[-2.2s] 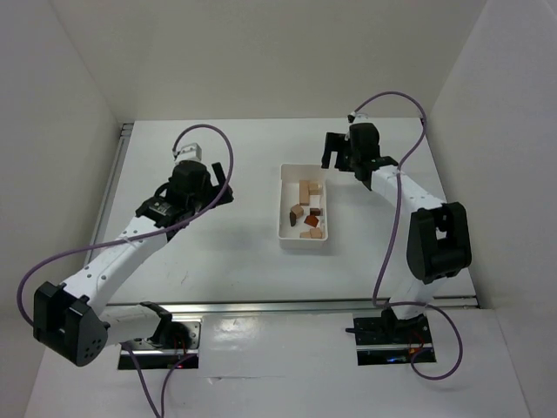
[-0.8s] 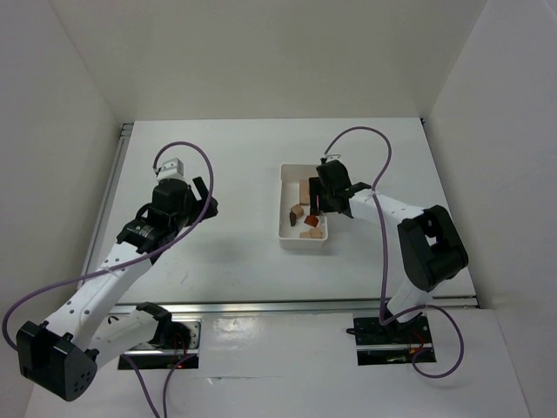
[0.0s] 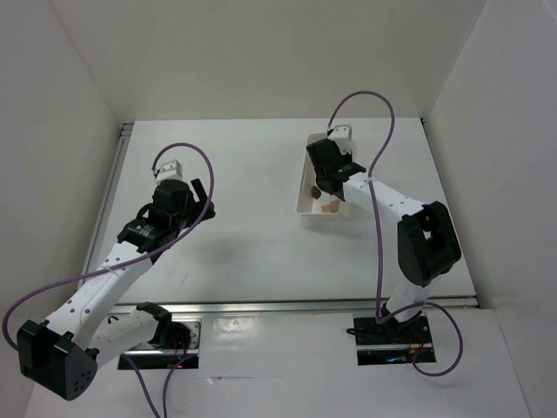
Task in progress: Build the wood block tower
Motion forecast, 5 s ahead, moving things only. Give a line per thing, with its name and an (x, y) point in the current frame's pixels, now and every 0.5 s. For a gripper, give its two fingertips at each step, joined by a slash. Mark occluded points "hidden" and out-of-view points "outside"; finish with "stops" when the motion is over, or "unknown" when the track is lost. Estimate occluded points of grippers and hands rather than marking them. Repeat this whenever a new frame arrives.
white plastic bin: (324, 175) (344, 157) (352, 170) (359, 179) (360, 174) (351, 161) (352, 159) (357, 130) (362, 116) (366, 142) (369, 159)
light wood cube: (326, 209) hidden hidden hidden hidden hidden (308, 204) stops
light wood cube: (334, 206) hidden hidden hidden hidden hidden hidden hidden (321, 183) stops
dark brown roof block: (315, 192) hidden hidden hidden hidden hidden hidden hidden (295, 165) stops
robot's left gripper: (188, 211)/(212, 203) (186, 213)/(210, 204) (186, 212)/(210, 204) (186, 212)/(210, 204) (191, 215)/(215, 208) (194, 215)/(218, 207) (196, 214)/(219, 207) (196, 213)/(219, 206) (194, 199)/(221, 192) (198, 184)/(226, 178) (198, 181)/(227, 176)
robot's right gripper: (349, 172)/(350, 172) (360, 142)/(362, 142) (363, 163)/(364, 162) (371, 172)/(371, 171) (362, 157)/(362, 155) (334, 133)/(334, 131) (338, 131)/(337, 130) (354, 107)/(354, 105) (382, 118)/(384, 118) (389, 152)/(390, 152) (377, 157)/(387, 158)

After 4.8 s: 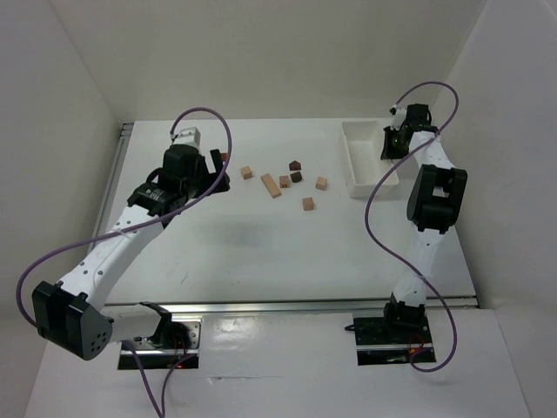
long light wood block: (271, 185) (271, 185) (271, 185) (271, 185) (271, 185) (271, 185) (271, 185) (269, 187) (265, 199) (256, 229) (255, 227)
robot's left gripper: (199, 183)/(228, 178) (197, 182)/(226, 177) (188, 187)/(218, 180) (186, 192)/(215, 185) (186, 200)/(214, 192) (186, 203)/(215, 195) (186, 203)/(215, 196) (187, 203)/(215, 196) (187, 205)/(215, 197) (184, 213)/(212, 203) (183, 214)/(211, 204)
robot's right gripper: (382, 158)/(383, 158) (369, 150)/(392, 152) (321, 129)/(346, 121) (275, 157)/(294, 143) (254, 186)/(269, 172) (256, 185)/(271, 171) (257, 188)/(272, 175) (261, 185)/(266, 180) (252, 197)/(256, 189) (247, 234)/(247, 225) (247, 231)/(246, 222)

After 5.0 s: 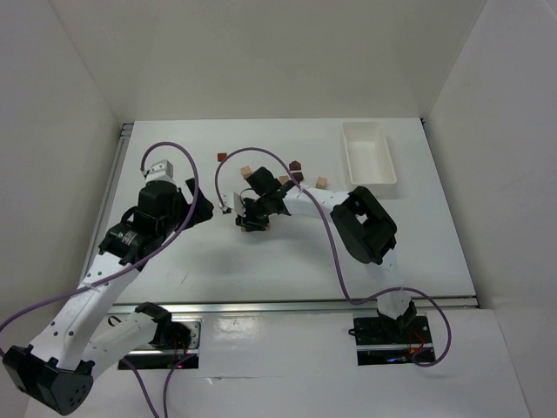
light wood cube: (246, 172) (246, 172) (246, 172) hidden hidden hidden hidden (247, 173) (243, 182) (248, 212) (249, 216)
robot's left gripper: (183, 214)/(211, 204) (185, 214)/(213, 205) (211, 183)/(238, 189) (244, 160)/(260, 176) (239, 165)/(249, 181) (242, 164)/(251, 180) (244, 166)/(250, 178) (246, 170)/(249, 177) (242, 178)/(243, 186) (251, 213)/(250, 221) (252, 213)/(251, 221)
robot's right gripper: (247, 231)/(246, 222) (247, 234)/(246, 215) (284, 188)/(289, 168) (297, 180)/(304, 161) (302, 180)/(311, 162) (304, 183)/(313, 166) (305, 182)/(314, 166) (306, 182)/(316, 166) (306, 183)/(315, 165) (303, 183)/(313, 166) (308, 190)/(321, 174)

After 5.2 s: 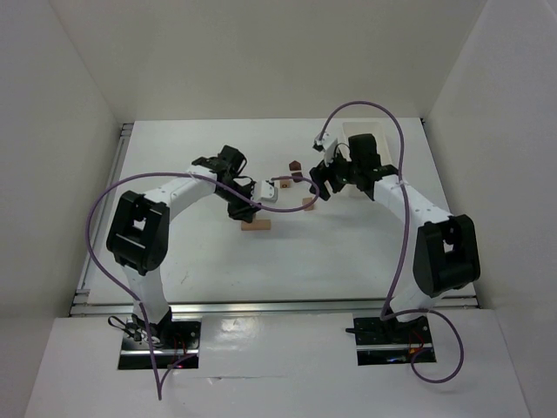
robot's left gripper: (252, 214)/(252, 222) (251, 219)/(251, 226) (251, 216)/(251, 224) (247, 218)/(248, 226) (247, 218)/(248, 226) (248, 217)/(249, 225) (249, 217)/(250, 225) (248, 216)/(248, 231) (243, 205)/(245, 228) (212, 130)/(235, 152) (187, 191)/(214, 183)
robot's right gripper: (310, 190)/(324, 174) (312, 187)/(327, 172) (312, 188)/(327, 173) (313, 189)/(328, 174) (314, 189)/(329, 174) (314, 191)/(329, 176) (314, 192)/(329, 177) (314, 192)/(329, 177) (313, 194)/(329, 177) (305, 190)/(316, 170) (289, 182)/(295, 160)

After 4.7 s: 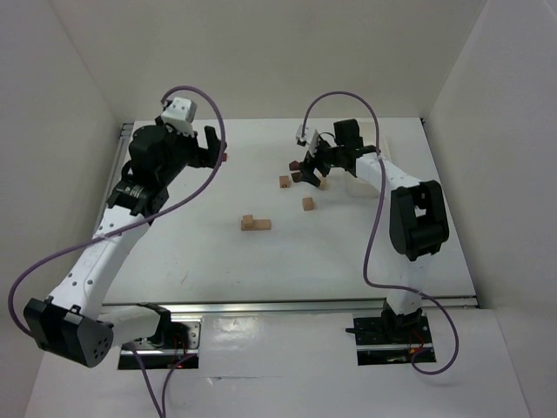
wood cube with window mark: (284, 181) (284, 181) (284, 181) (284, 181) (280, 187) (267, 199) (261, 213) (260, 217) stops
robot's left gripper: (196, 136)/(226, 143) (178, 207)/(205, 196) (178, 218)/(204, 206) (179, 219)/(205, 207) (180, 221)/(206, 210) (185, 223)/(211, 212) (189, 225)/(215, 215) stops
robot's right gripper: (299, 179)/(307, 158) (283, 189)/(287, 168) (283, 191)/(286, 170) (281, 185)/(282, 176) (278, 191)/(278, 182) (260, 205)/(259, 194) (259, 221)/(258, 211) stops

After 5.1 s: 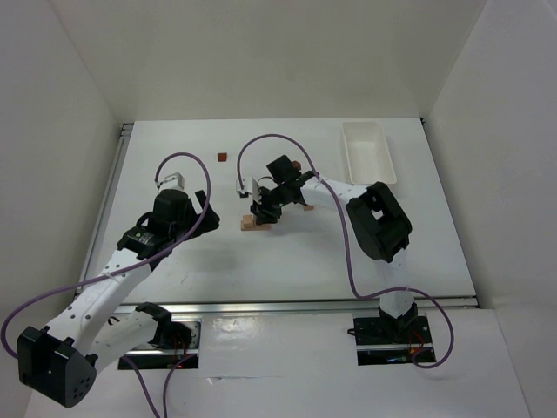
robot's right gripper: (256, 224)/(256, 214) (255, 226)/(254, 217) (255, 227)/(254, 217) (255, 227)/(254, 217) (254, 227)/(254, 217) (255, 229)/(254, 217) (255, 234)/(255, 216) (262, 225)/(260, 199) (298, 209)/(296, 183) (309, 215)/(306, 192) (306, 210)/(305, 202)

